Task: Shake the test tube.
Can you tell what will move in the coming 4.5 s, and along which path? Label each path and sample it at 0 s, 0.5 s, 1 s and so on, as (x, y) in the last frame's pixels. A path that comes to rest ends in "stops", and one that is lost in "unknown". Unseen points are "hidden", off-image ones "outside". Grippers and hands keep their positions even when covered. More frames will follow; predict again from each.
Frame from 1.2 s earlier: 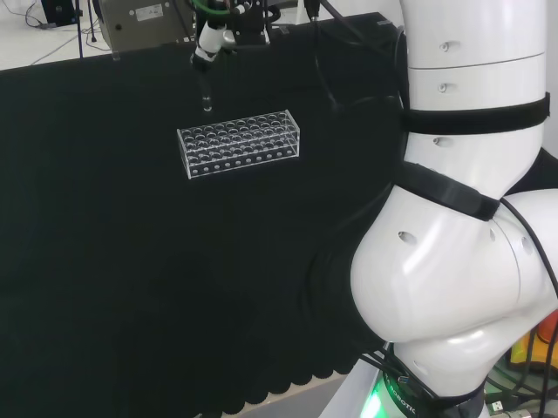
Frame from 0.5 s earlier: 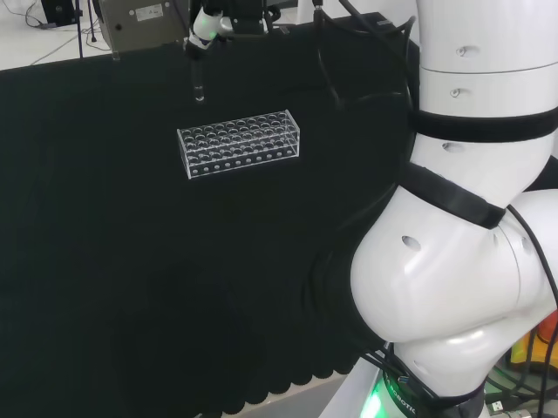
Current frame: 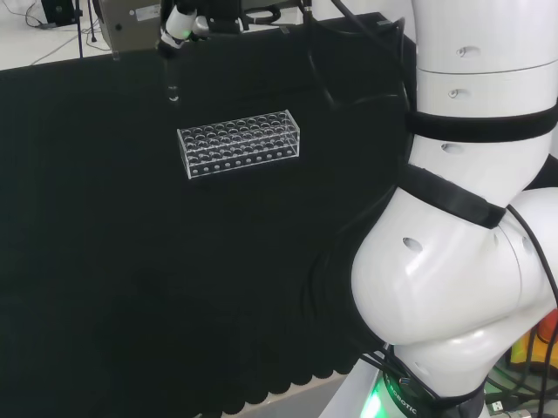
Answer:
clear test tube: (171, 75) (203, 77) (235, 79) (244, 79) (221, 78) (197, 76) (197, 75) (202, 75) (237, 68) (262, 64)
robot's hand: (170, 48) (166, 49) (212, 57) (269, 52) (254, 50) (205, 50) (169, 49) (192, 51) (242, 43) (262, 39)

